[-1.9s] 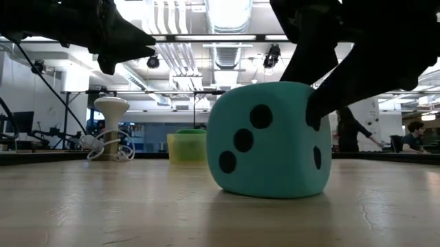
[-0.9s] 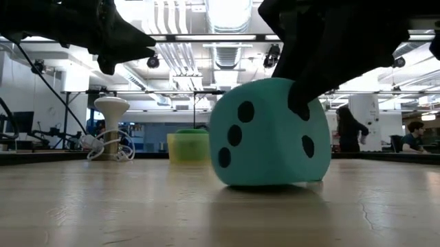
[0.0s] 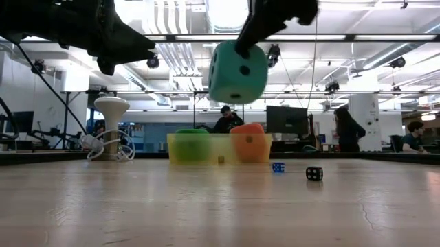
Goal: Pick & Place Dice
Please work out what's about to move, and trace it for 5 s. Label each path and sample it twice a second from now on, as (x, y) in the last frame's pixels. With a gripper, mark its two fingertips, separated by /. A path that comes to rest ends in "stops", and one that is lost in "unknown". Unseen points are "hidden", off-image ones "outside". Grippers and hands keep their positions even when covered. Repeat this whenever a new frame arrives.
large teal foam die: (238, 72) (219, 80) (215, 110) (219, 124) (218, 126) (215, 133) (213, 137) (212, 141) (210, 144) stops
large green foam die: (192, 145) (192, 145) (192, 145) (192, 145) (190, 145) (186, 145) (184, 145) stops
robot's left gripper: (154, 55)/(155, 46) (154, 55)/(155, 47) (154, 57)/(155, 50) (154, 62)/(154, 55) stops
robot's right gripper: (240, 49)/(239, 48) (222, 62)/(222, 62) (215, 95)/(215, 95) (218, 112)/(218, 112) (218, 113)/(218, 113) (219, 121)/(219, 121) (222, 119)/(222, 119) (221, 118)/(221, 116) (214, 95)/(215, 94) (220, 94)/(220, 94) (238, 74)/(237, 78)

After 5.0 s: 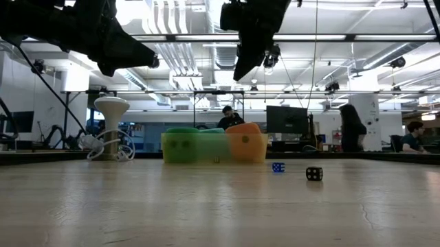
small blue die: (278, 167) (278, 167) (278, 167) (278, 167) (278, 167) (278, 167) (278, 167) (278, 167) (269, 147) (246, 107) (222, 103)
robot's right gripper: (238, 74)/(237, 78) (259, 39)/(251, 51) (270, 106)/(265, 108) (278, 151)/(275, 149) (277, 158)/(275, 156) (277, 163)/(275, 161) (276, 166)/(274, 164) (278, 172)/(277, 171) (275, 158)/(274, 158) (244, 107)/(244, 107) (216, 98)/(217, 98)

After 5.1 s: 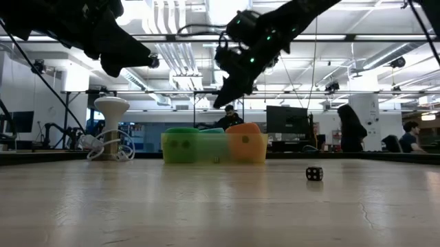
robot's right gripper: (215, 106)/(216, 106) (213, 129)/(214, 129) (215, 125)/(216, 125) (217, 126)/(220, 125) (218, 122)/(222, 121) (240, 78)/(241, 81) (288, 76)/(286, 86) (311, 129)/(308, 133) (312, 177)/(309, 173) (315, 179)/(312, 175) (314, 177)/(314, 176)

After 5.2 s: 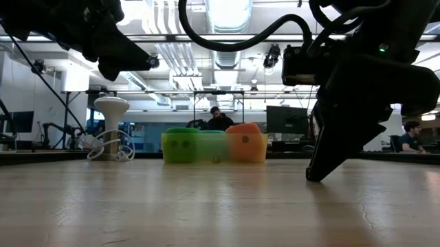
small black die: (313, 174) (314, 151) (294, 111) (269, 97) (252, 96) (229, 93) (217, 100) hidden hidden hidden hidden
robot's right gripper: (314, 177)/(314, 176) (314, 162)/(314, 162) (290, 98)/(290, 99) (268, 102)/(269, 103) (251, 101)/(252, 102) (229, 80)/(230, 81) (212, 116)/(214, 116) (215, 129)/(216, 129) (216, 129)/(218, 129) stops

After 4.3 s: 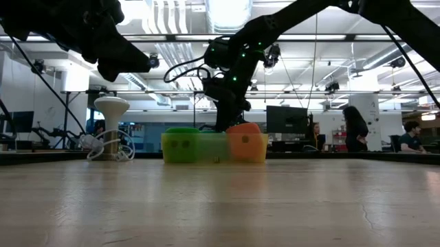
robot's right gripper: (218, 130)/(219, 130) (217, 130)/(220, 130) (217, 127)/(221, 127) (228, 92)/(231, 94) (286, 62)/(286, 67) (392, 35)/(375, 51) outside outside outside outside outside

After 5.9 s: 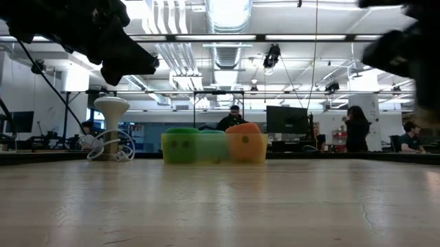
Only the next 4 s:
small tan die: (426, 118) (352, 112) (277, 107) (217, 102) hidden hidden hidden hidden hidden
robot's right gripper: outside/(434, 124) (288, 74)/(288, 75) (241, 97)/(241, 97) (214, 106)/(215, 107) (215, 124)/(215, 124) (220, 125)/(220, 126) (218, 125)/(219, 125) (218, 125)/(224, 125) (217, 125)/(223, 125)

